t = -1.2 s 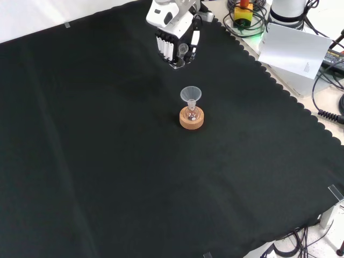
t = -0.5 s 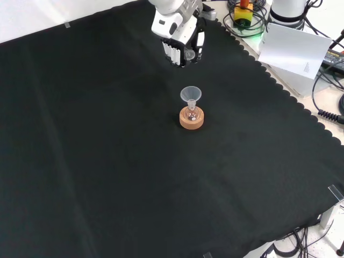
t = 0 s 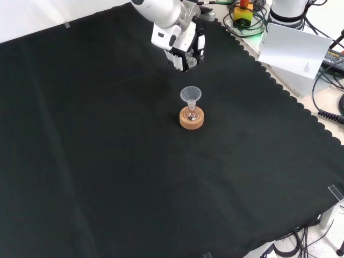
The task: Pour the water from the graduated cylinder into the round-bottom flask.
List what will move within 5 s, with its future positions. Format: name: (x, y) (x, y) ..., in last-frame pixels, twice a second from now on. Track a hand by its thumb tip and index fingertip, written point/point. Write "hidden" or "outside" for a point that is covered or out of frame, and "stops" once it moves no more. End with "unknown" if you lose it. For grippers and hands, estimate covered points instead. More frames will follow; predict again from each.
clear graduated cylinder: (189, 59) (190, 60) (191, 61) (192, 63) stops
white five-fingered robot hand: (198, 61)/(188, 68) (199, 61)/(188, 70) (200, 62)/(188, 72) (200, 64)/(188, 75) (200, 64)/(187, 76) stops

